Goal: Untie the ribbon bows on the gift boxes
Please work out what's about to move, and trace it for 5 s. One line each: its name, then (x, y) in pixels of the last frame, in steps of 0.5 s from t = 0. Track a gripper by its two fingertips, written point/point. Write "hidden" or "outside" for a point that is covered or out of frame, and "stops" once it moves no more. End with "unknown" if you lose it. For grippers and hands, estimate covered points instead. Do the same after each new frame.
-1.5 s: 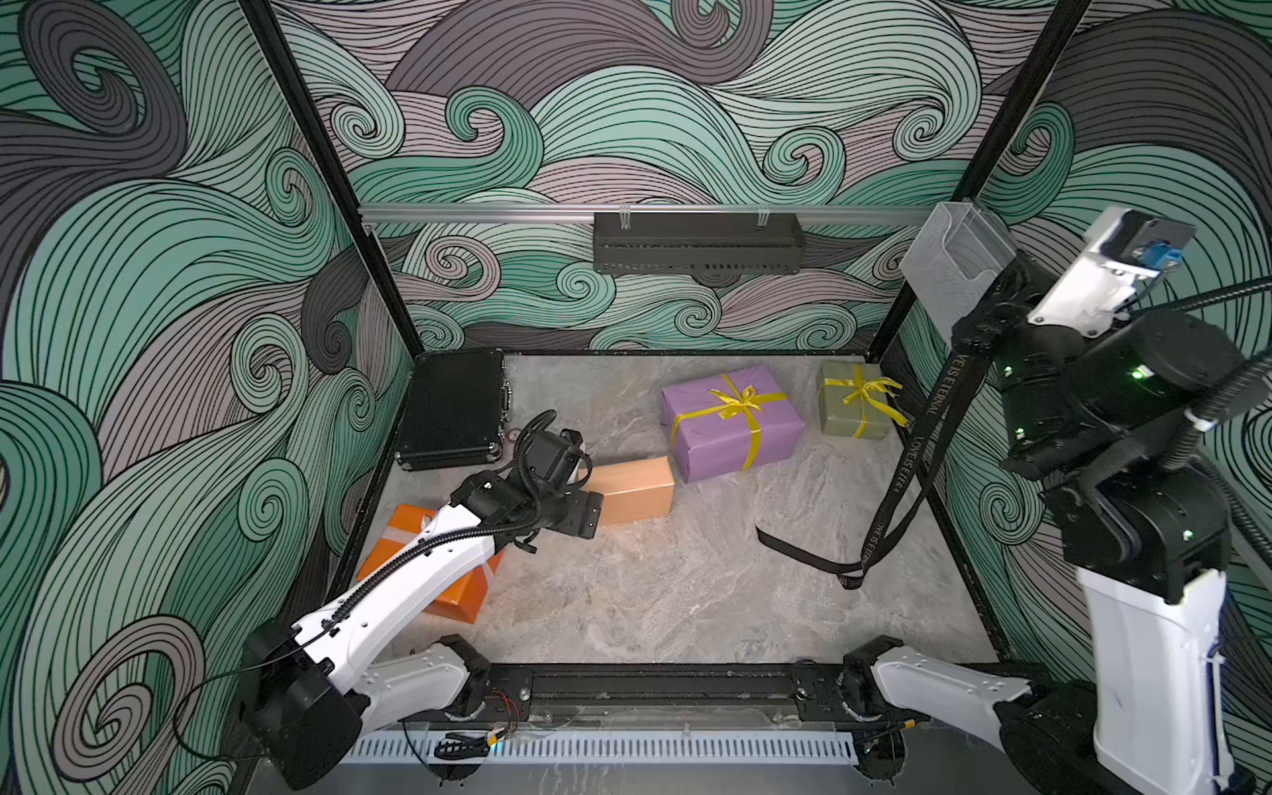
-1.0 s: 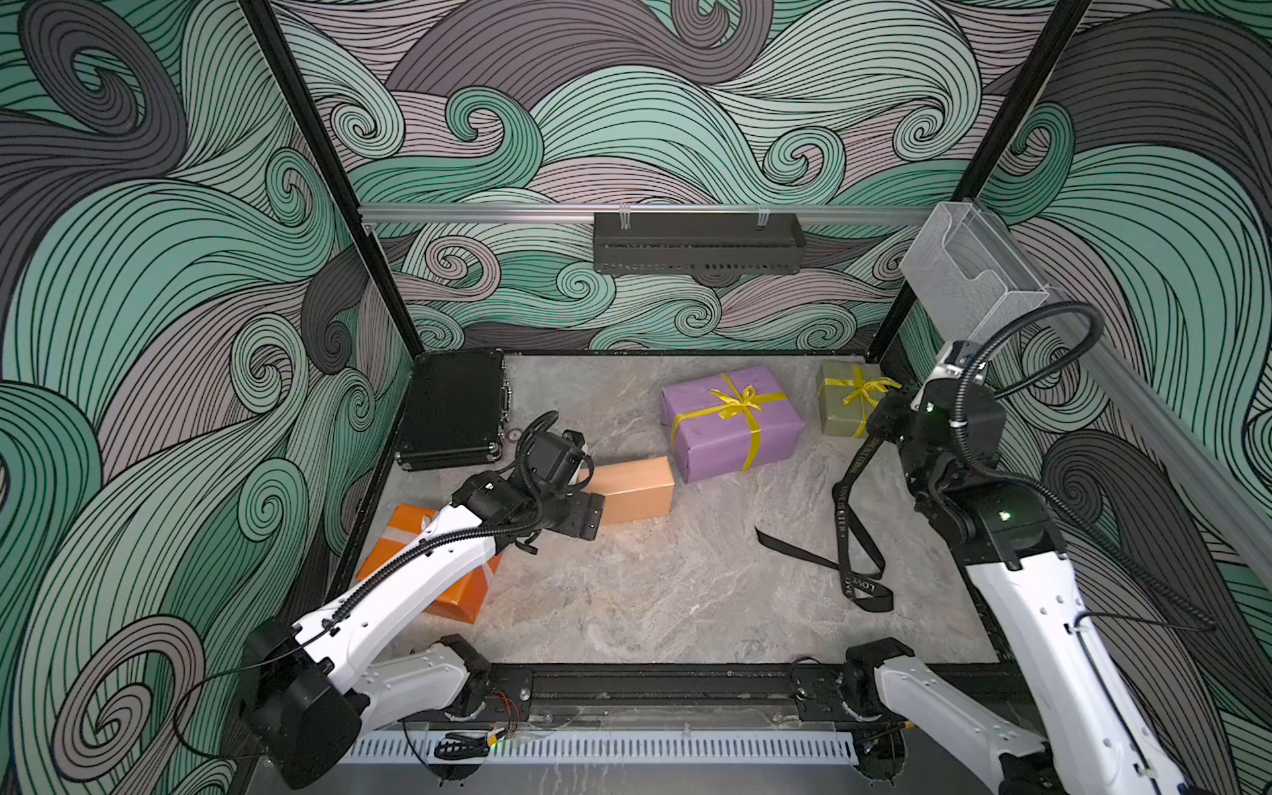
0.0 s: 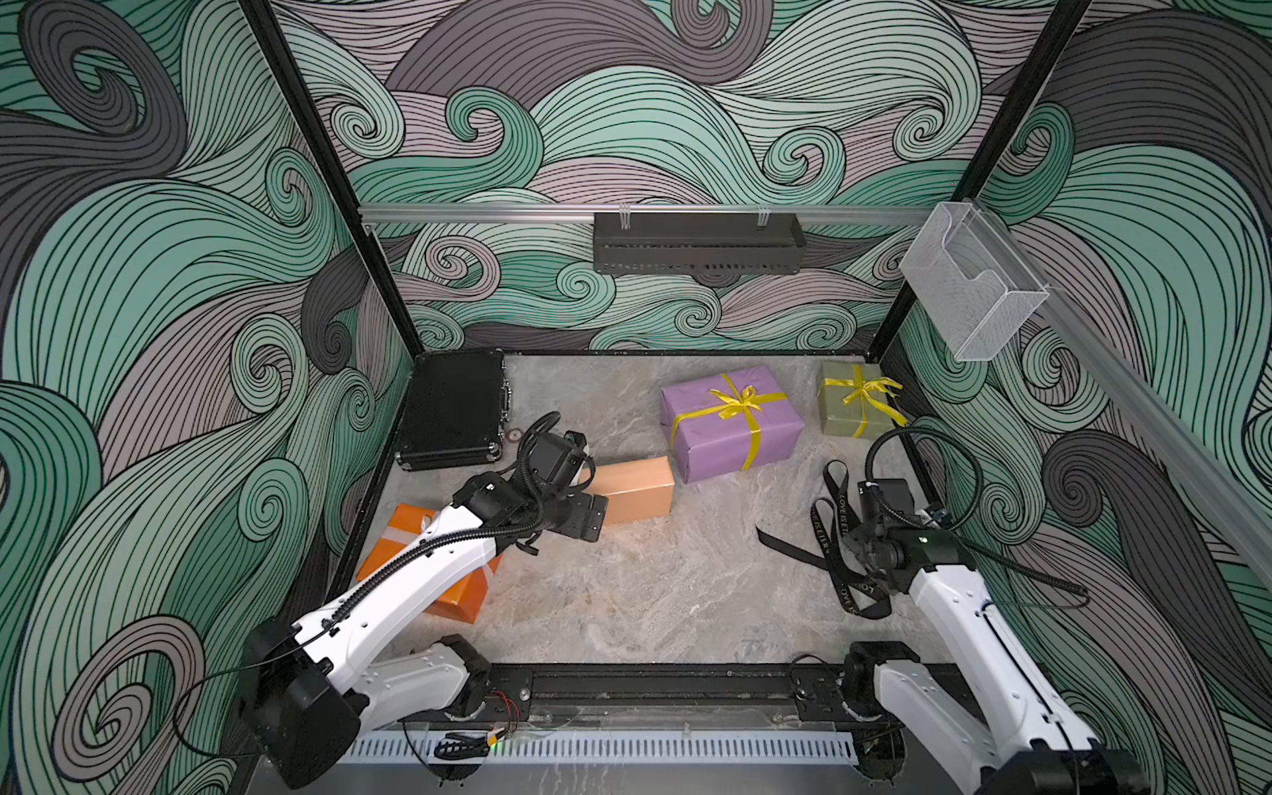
peach gift box: (626, 491) (626, 491) (626, 491) (626, 491) (624, 491) (621, 493) (616, 499) (614, 501) (616, 497) (612, 449) (572, 413)
robot's left gripper: (552, 501)/(602, 515) (563, 506)/(611, 527) (597, 475)/(648, 491) (589, 467)/(635, 464) (579, 480)/(612, 468) (584, 490)/(610, 481) (576, 533)/(601, 524) (585, 561)/(612, 554) (620, 555)/(621, 555) (629, 481)/(630, 481) (609, 431)/(614, 429)
robot's right gripper: (864, 541)/(887, 568) (881, 531)/(923, 579) (759, 506)/(794, 516) (689, 497)/(715, 496) (663, 467)/(676, 468) (663, 481)/(668, 481) (662, 535)/(666, 533) (671, 543)/(677, 541) (726, 525)/(735, 525) (739, 514)/(751, 516) (747, 509)/(768, 513)

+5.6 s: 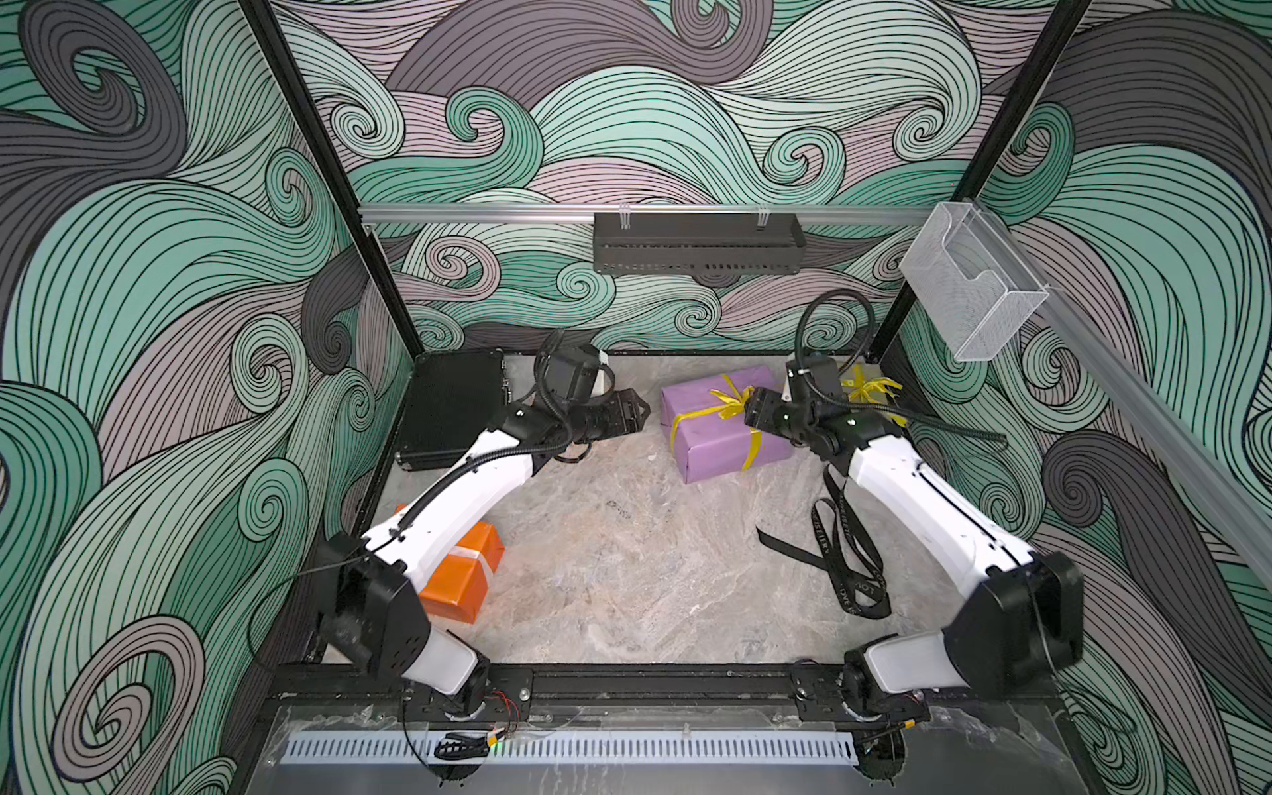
purple gift box: (731, 423) (731, 423) (726, 428) (711, 450) (690, 480) (676, 497) stops
yellow ribbon: (737, 409) (737, 409) (732, 415) (716, 440) (695, 471) (682, 489) stops
robot's left gripper: (614, 418)/(646, 409) (631, 425)/(663, 414) (651, 424)/(682, 405) (652, 436)/(682, 417) (624, 467)/(657, 447) (602, 477)/(640, 456) (585, 455)/(621, 437) (614, 450)/(634, 442) (634, 467)/(652, 462) stops
robot's right gripper: (748, 404)/(782, 414) (780, 359)/(815, 376) (750, 382)/(777, 402) (741, 412)/(765, 435) (720, 457)/(745, 481) (717, 479)/(749, 497) (765, 446)/(795, 464) (697, 485)/(715, 482) (702, 503)/(714, 500) (691, 492)/(705, 488) (692, 490)/(697, 488)

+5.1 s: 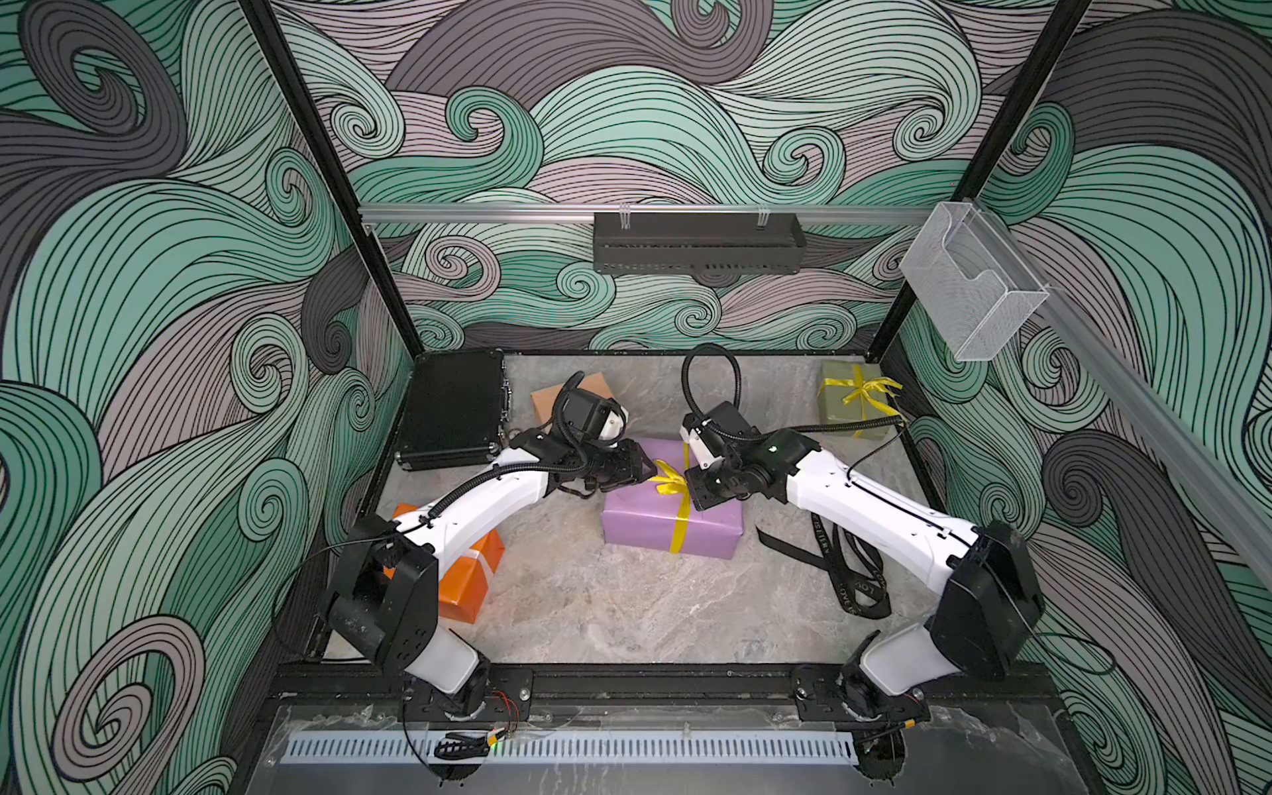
robot's left gripper: (638, 478)/(656, 473) (636, 479)/(655, 474) (634, 479)/(652, 474) (633, 479)/(652, 474) (633, 479)/(652, 474) (633, 479)/(652, 474) (632, 473)/(661, 468) (649, 468)/(687, 476) (672, 463)/(704, 474) (669, 459)/(693, 468) (679, 459)/(684, 461)
robot's right gripper: (694, 489)/(695, 489) (692, 485)/(693, 485) (689, 480)/(689, 480) (696, 463)/(697, 463) (719, 443)/(720, 442) (737, 434)/(737, 434) (744, 477)/(746, 477) (768, 509)/(791, 513) (782, 515)/(806, 520) stops

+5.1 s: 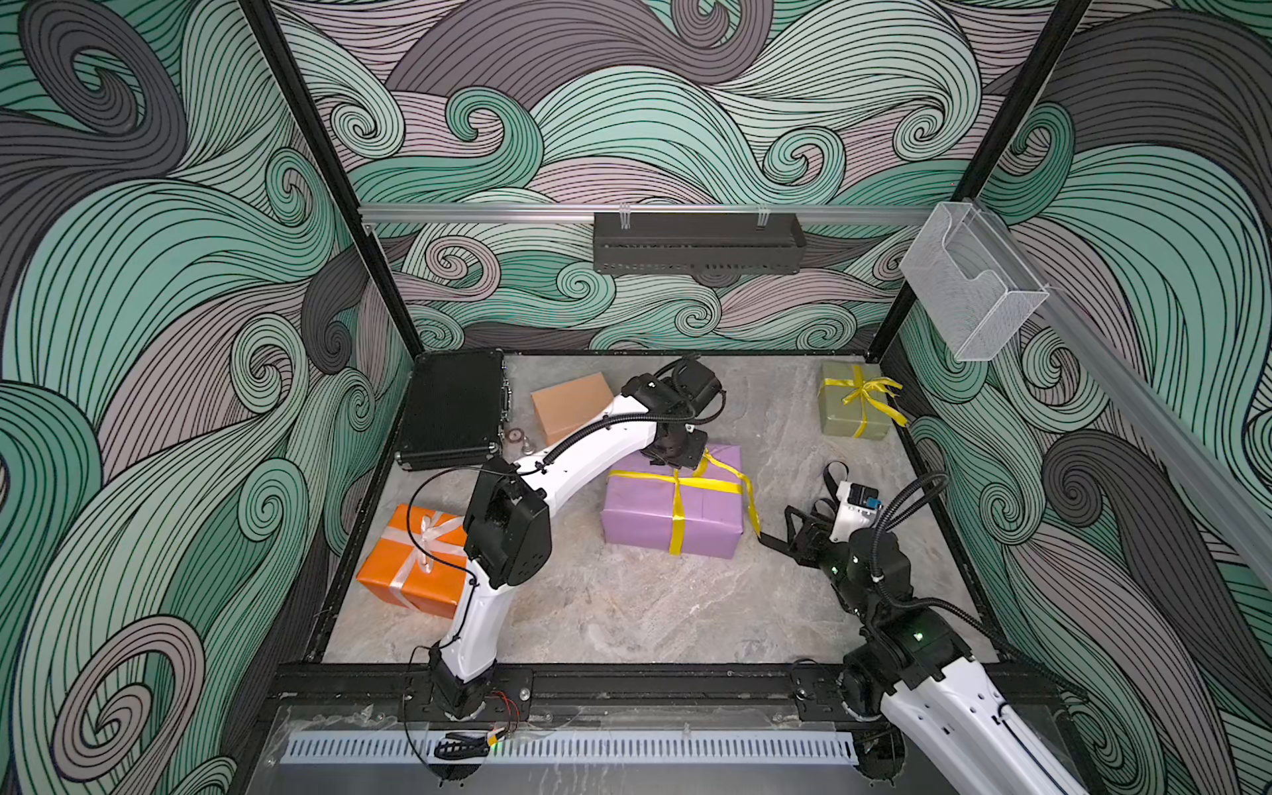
yellow ribbon: (700, 491) (696, 489) (692, 489) (684, 493) (677, 498) stops
robot's left gripper: (680, 459)/(682, 459) (666, 449)/(668, 450) (644, 480)/(646, 481) (584, 520)/(585, 520) (566, 543)/(576, 541) (554, 537)/(590, 527) (588, 459)/(641, 474) (580, 469)/(630, 480) (577, 469)/(626, 477) stops
robot's right gripper: (787, 509)/(809, 514) (787, 509)/(809, 514) (787, 509)/(809, 514) (786, 509)/(808, 514) (787, 509)/(809, 514) (787, 509)/(809, 514) (786, 508)/(810, 514) (756, 481)/(790, 483) (662, 476)/(686, 461) (643, 482)/(662, 462) (652, 486)/(670, 468)

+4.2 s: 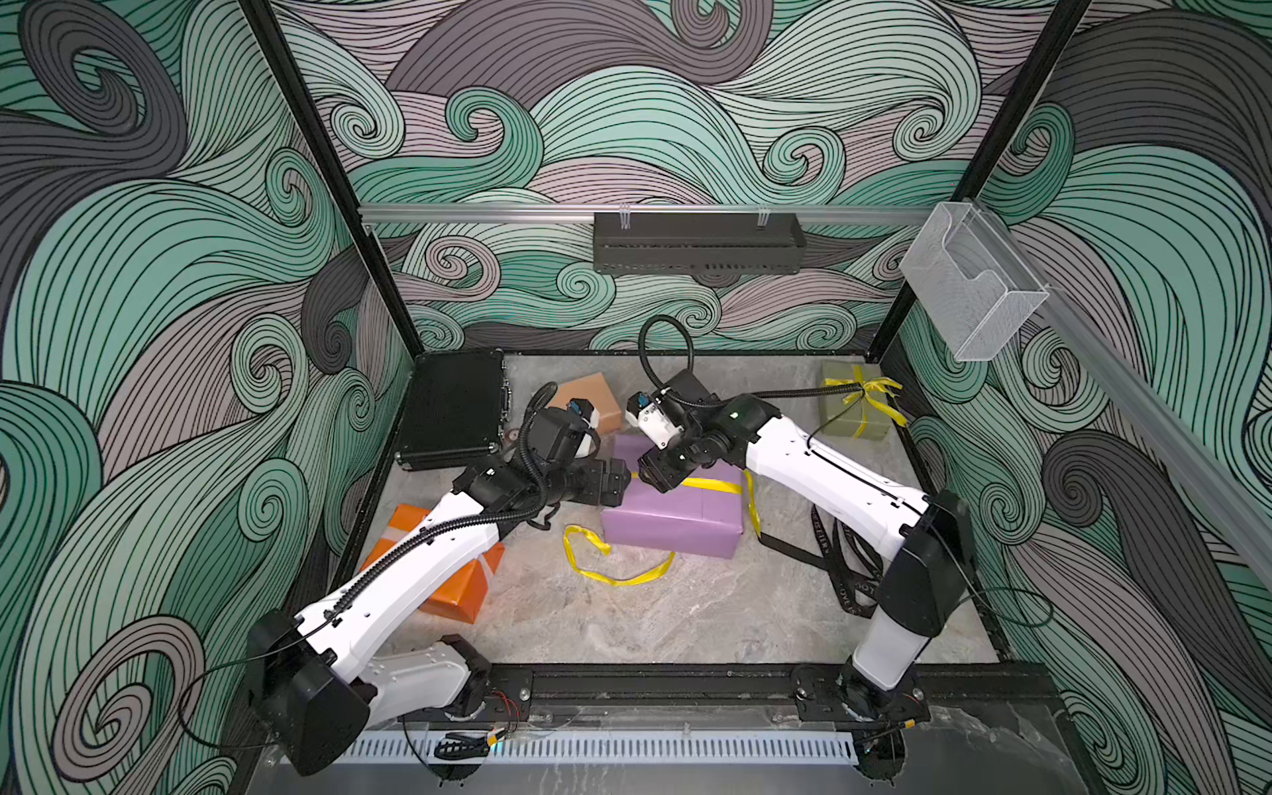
yellow ribbon: (670, 503) (670, 503) (670, 503) (670, 504) (670, 505) (668, 506) (670, 506) (673, 506) (675, 505) (680, 495) (686, 477)
robot's left gripper: (577, 470)/(627, 477) (568, 466)/(619, 469) (569, 468)/(619, 471) (569, 468)/(619, 471) (570, 469)/(619, 471) (570, 469)/(619, 471) (570, 470)/(619, 471) (570, 470)/(619, 471) (576, 471)/(621, 473) (599, 490)/(630, 490) (600, 495)/(632, 495)
robot's right gripper: (643, 476)/(665, 458) (647, 489)/(665, 469) (658, 481)/(676, 465) (663, 478)/(671, 472) (662, 478)/(669, 472) (653, 489)/(663, 479) (661, 483)/(662, 483) (656, 461)/(656, 460) (657, 444)/(657, 444) (656, 423)/(656, 423) (659, 397)/(659, 396)

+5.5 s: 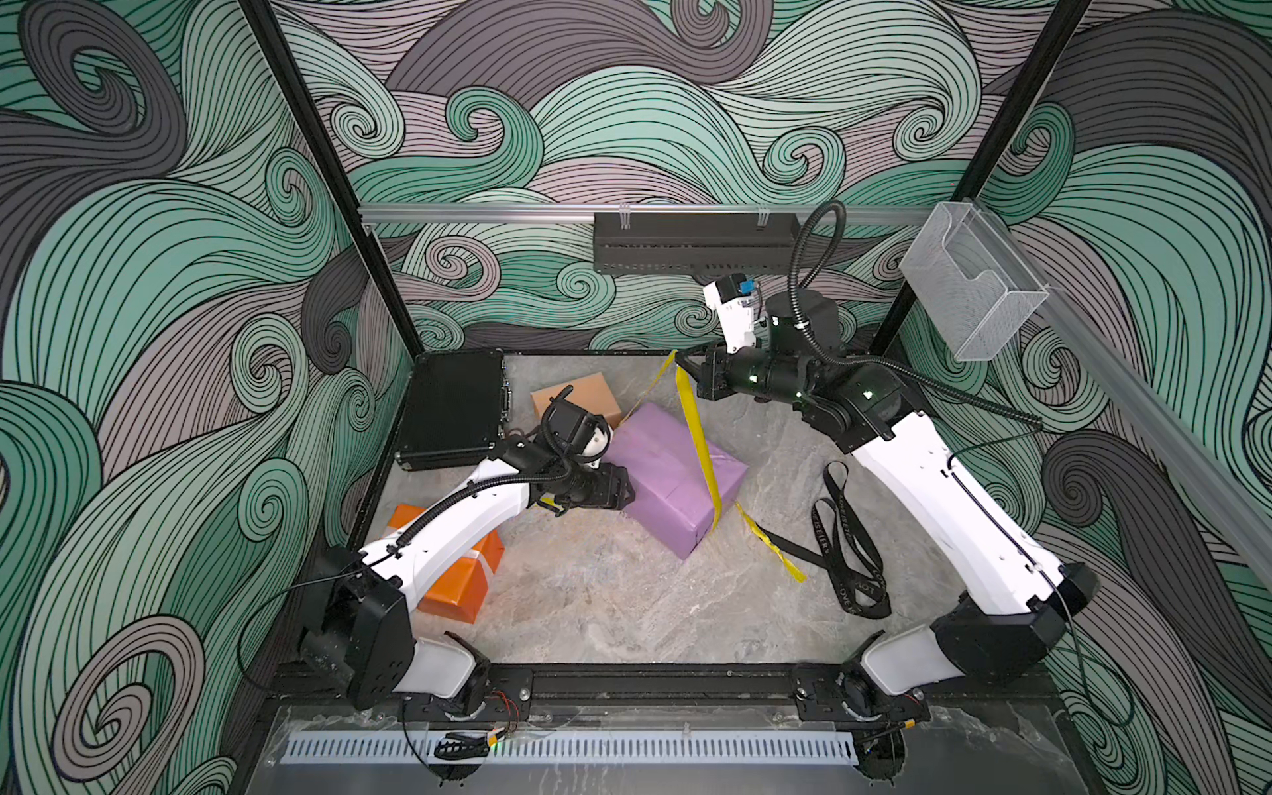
purple gift box: (674, 479) (678, 477) (688, 481) (690, 482) (694, 487) stops
yellow ribbon: (702, 453) (702, 435) (704, 423) (702, 409) (704, 396) (713, 383) (722, 397) (740, 472) (753, 495) (765, 513) (766, 523)
robot's left gripper: (600, 497)/(633, 497) (600, 498)/(633, 498) (623, 460)/(653, 453) (633, 475)/(661, 468) stops
robot's right gripper: (678, 356)/(678, 356) (692, 324)/(692, 324) (695, 302)/(695, 302) (707, 273)/(707, 273) (723, 240)/(723, 240) (748, 211)/(748, 211) (757, 217)/(757, 217) (755, 334)/(756, 334) (812, 433)/(813, 434) (820, 412)/(820, 412) (830, 459)/(860, 471)

